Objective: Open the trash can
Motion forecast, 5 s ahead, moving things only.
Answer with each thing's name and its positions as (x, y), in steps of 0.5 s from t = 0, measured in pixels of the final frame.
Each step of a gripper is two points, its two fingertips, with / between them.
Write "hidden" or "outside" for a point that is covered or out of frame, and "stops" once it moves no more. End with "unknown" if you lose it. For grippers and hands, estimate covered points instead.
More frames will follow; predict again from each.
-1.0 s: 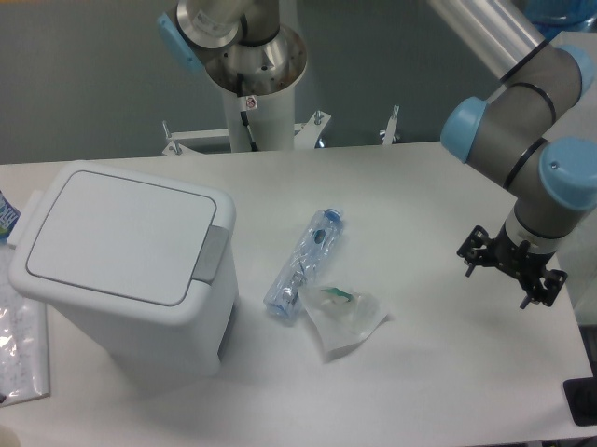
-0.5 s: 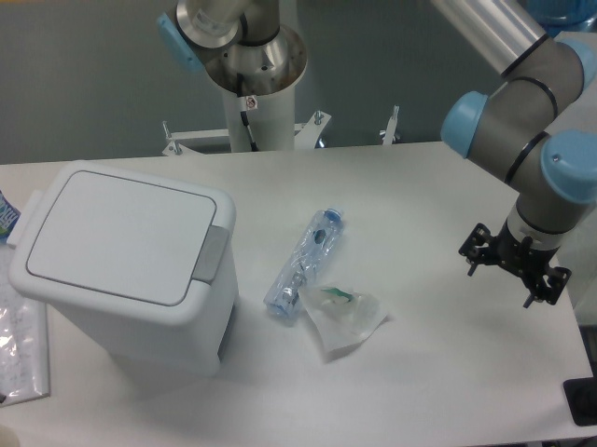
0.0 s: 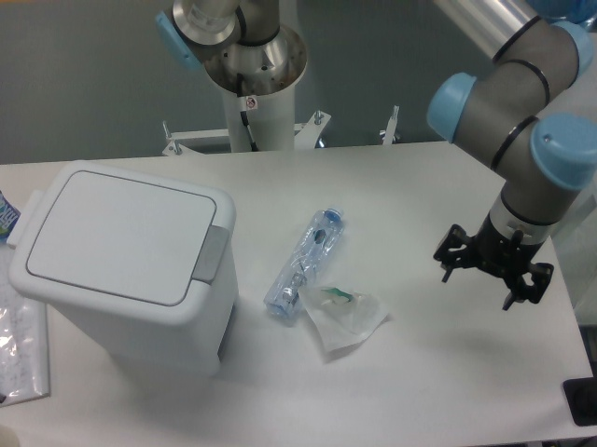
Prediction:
white trash can lid: (121, 237) (121, 237) (121, 237) (121, 237) (121, 237) (121, 237) (121, 237) (66, 198) (43, 185) stops
gripper: (504, 303)/(448, 278) (459, 320)/(398, 299) (401, 319)/(336, 296) (318, 297)/(251, 267) (287, 287)/(224, 256) (277, 294)/(215, 263) (277, 294)/(215, 263) (277, 294)/(215, 264) (279, 297)/(217, 266) (350, 298)/(283, 271) (425, 304)/(360, 281)

